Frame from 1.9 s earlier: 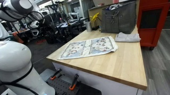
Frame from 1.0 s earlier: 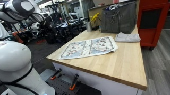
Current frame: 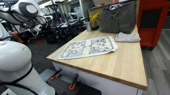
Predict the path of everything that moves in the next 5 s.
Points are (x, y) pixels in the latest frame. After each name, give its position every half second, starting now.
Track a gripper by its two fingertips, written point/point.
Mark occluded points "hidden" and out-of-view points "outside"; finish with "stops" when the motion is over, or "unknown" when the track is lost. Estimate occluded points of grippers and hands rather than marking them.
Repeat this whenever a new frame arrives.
gripper: (58, 40)/(52, 40) (61, 43)/(55, 44) (64, 45)/(58, 47) (65, 47)/(59, 49) (64, 51)/(58, 53) (65, 54)/(59, 56) (63, 57)/(57, 59) (62, 59)/(56, 60) (65, 57)/(59, 59) (65, 58)/(61, 59) (64, 57)/(63, 57)

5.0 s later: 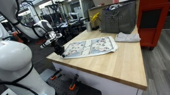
gripper: (64, 57)/(63, 57) (65, 54)/(61, 55) (60, 52)/(54, 53) (57, 52)/(51, 53) (61, 55)/(55, 56) (64, 54)/(59, 55) (65, 54)/(59, 55) (65, 55)/(60, 56) (63, 56)/(61, 56) (61, 55)/(61, 55) (59, 51)/(59, 51)

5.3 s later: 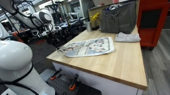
gripper: (59, 50)/(58, 50) (58, 49)/(58, 49) (57, 49)/(57, 49) (58, 50)/(56, 51) (58, 54)/(53, 54) (59, 55)/(54, 55) (61, 57)/(57, 56) (60, 57)/(59, 56) (60, 53)/(60, 53) (63, 46)/(63, 46) (66, 40)/(66, 40)

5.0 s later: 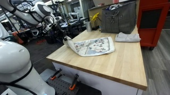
patterned white towel: (90, 47) (92, 46) (93, 46) (94, 46) (95, 47) (96, 47) (96, 47) (96, 47) (97, 47) (98, 46) (100, 46)
gripper: (66, 40)/(66, 40) (76, 37)/(75, 37) (82, 37)/(82, 37) (85, 39)/(85, 39) (88, 41)/(88, 41) (91, 41)/(91, 41) (92, 41)/(92, 41) (92, 41)/(92, 41) (93, 41)/(93, 41) (101, 40)/(101, 40) (109, 41)/(109, 41)

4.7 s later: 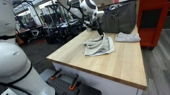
gripper: (104, 39)/(104, 39) (110, 43)/(110, 43) (110, 45)/(111, 46) (107, 40)/(109, 41) (98, 34)/(100, 35) (94, 34)/(95, 34) (93, 34)/(93, 34) (92, 34)/(91, 34) (91, 37)/(90, 37) (91, 39)/(89, 39) (90, 40)/(89, 40)

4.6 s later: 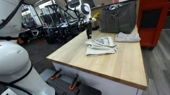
patterned white towel: (101, 47) (101, 47) (101, 47) (101, 47) (101, 47) (101, 46) (102, 45) (103, 45) stops
gripper: (91, 39)/(89, 39) (90, 40)/(89, 40) (91, 40)/(89, 40) (92, 40)/(90, 40) (93, 41)/(92, 41) (95, 39)/(95, 39) (96, 34)/(96, 34) (99, 31)/(99, 31) (105, 33)/(105, 33) (107, 32)/(107, 32) (106, 31)/(106, 31)

